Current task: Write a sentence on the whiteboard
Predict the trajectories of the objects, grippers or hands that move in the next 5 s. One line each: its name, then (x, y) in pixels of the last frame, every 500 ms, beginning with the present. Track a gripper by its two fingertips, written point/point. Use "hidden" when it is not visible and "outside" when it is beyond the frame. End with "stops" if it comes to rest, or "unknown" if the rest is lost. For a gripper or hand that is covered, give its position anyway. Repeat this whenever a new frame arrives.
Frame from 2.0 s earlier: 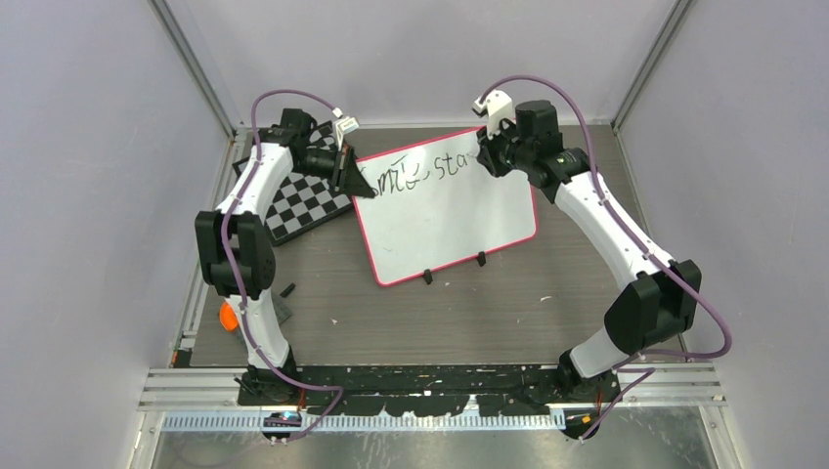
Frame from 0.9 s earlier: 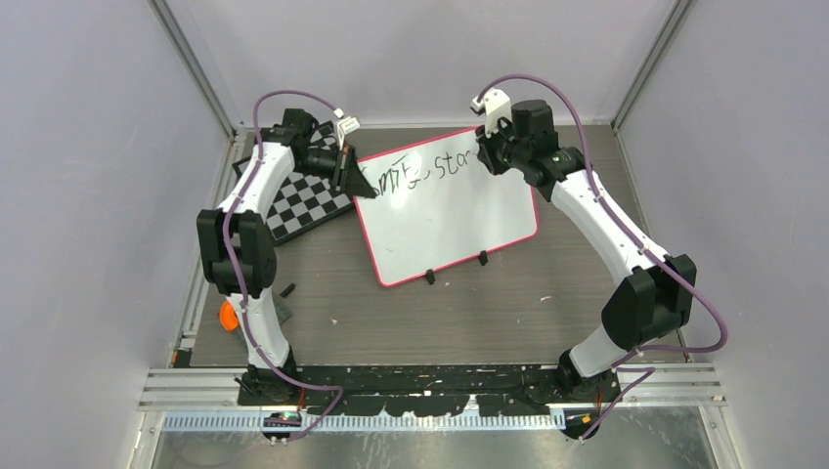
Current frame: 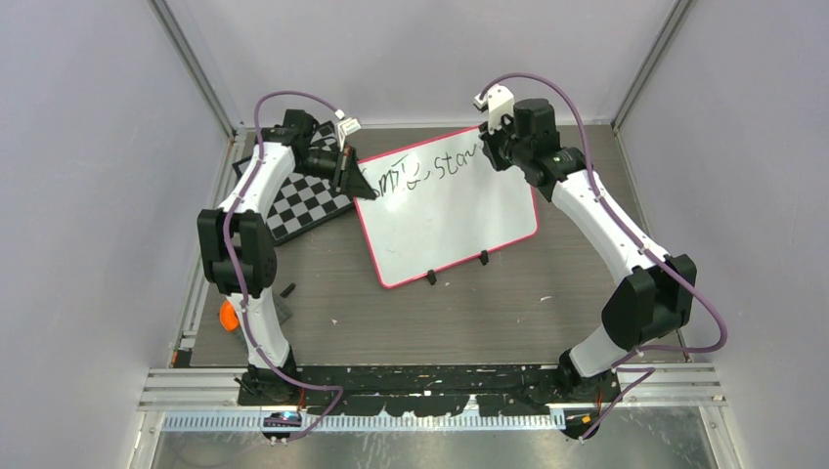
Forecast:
marker pen: (488, 152) (491, 159) (485, 172) (485, 172) (487, 172) (477, 188) (452, 215) (438, 224) (425, 232) stops
robot's right gripper: (487, 150)/(490, 148) (488, 159)/(491, 157) (483, 176)/(486, 174) (482, 166)/(485, 164) (484, 168)/(487, 166) (480, 180)/(483, 178) (440, 223)/(442, 221) (422, 234)/(424, 231) (420, 230)/(422, 227) (419, 223)/(421, 220) (421, 231)/(423, 228)

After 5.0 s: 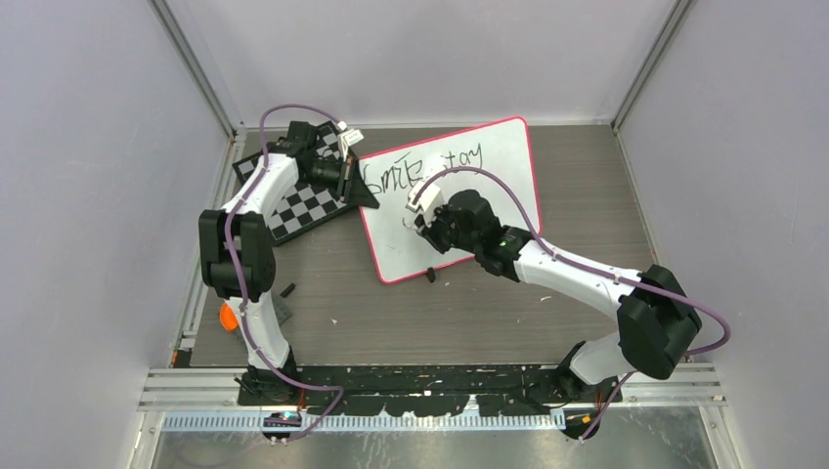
robot's right gripper: (420, 230)/(422, 227) (425, 246)/(427, 243) (421, 230)/(423, 227) (421, 234)/(423, 231) (422, 230)/(424, 227) (426, 230)/(428, 228) (430, 248)/(431, 245) (432, 231)/(435, 228) stops

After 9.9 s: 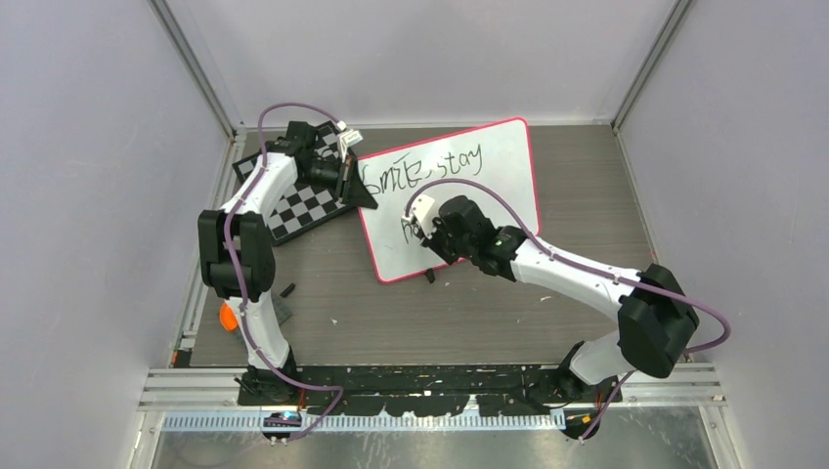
marker pen: (426, 244) (431, 238) (434, 231) stops
robot's right gripper: (433, 244)/(435, 241) (432, 239)/(434, 236) (437, 231)/(439, 228) (438, 229)/(440, 226) (440, 229)/(443, 227) (440, 234)/(443, 232) (435, 237)/(437, 234) (447, 230)/(450, 227) (444, 234)/(447, 232) (447, 230)/(450, 228) (449, 227)/(451, 225)

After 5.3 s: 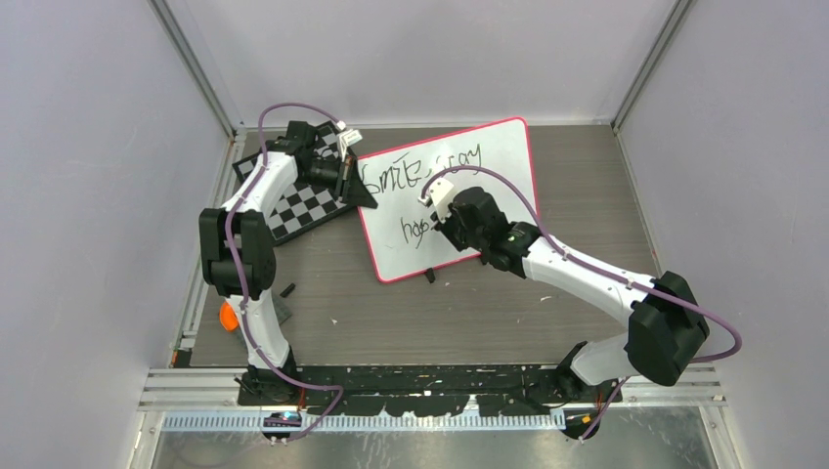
marker pen: (438, 227) (437, 224) (437, 228) (437, 232) (441, 234) (446, 234) (452, 235) (460, 236) stops
robot's right gripper: (447, 227)/(450, 224) (442, 222)/(445, 220) (443, 226)/(445, 223) (443, 233)/(446, 230) (453, 239)/(455, 236) (454, 236)/(456, 233) (454, 234)/(456, 231) (459, 231)/(461, 229) (465, 234)/(468, 231) stops

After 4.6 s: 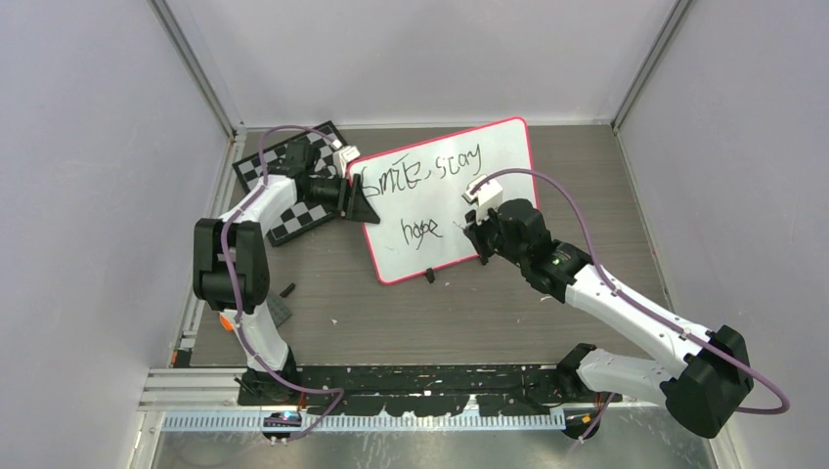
marker pen: (470, 233) (465, 235) (462, 234) (463, 229) (463, 224) (462, 218) (460, 218) (459, 225) (459, 233) (457, 240) (458, 230)
robot's right gripper: (467, 230)/(470, 227) (464, 231)/(467, 229) (456, 233)/(459, 231) (461, 224)/(464, 222) (459, 221)/(462, 219) (460, 214)/(462, 212) (456, 214)/(459, 212) (458, 223)/(461, 221) (461, 239)/(464, 236) (456, 239)/(458, 237) (455, 229)/(458, 226)

